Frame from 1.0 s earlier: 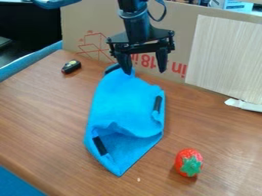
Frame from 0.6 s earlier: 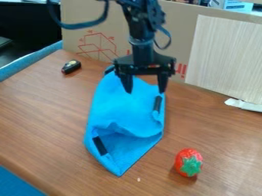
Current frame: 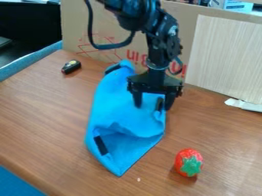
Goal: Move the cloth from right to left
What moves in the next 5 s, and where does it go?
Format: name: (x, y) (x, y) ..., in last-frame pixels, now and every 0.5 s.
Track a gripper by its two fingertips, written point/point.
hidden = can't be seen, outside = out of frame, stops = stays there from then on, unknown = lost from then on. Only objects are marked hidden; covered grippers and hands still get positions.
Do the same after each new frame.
blue cloth: (124, 118) (124, 118) (123, 117) (118, 113) (108, 116) (94, 114) (77, 109) (58, 110) (43, 108) (35, 106) (30, 104)
black robot gripper: (138, 108)/(167, 110) (144, 111)/(158, 112) (146, 107)/(154, 107) (133, 87)/(142, 85) (108, 82)/(117, 80) (84, 84)/(93, 82) (60, 90)/(70, 89) (33, 90)/(42, 91) (17, 86)/(27, 87) (6, 86)/(22, 89) (0, 86)/(19, 91)

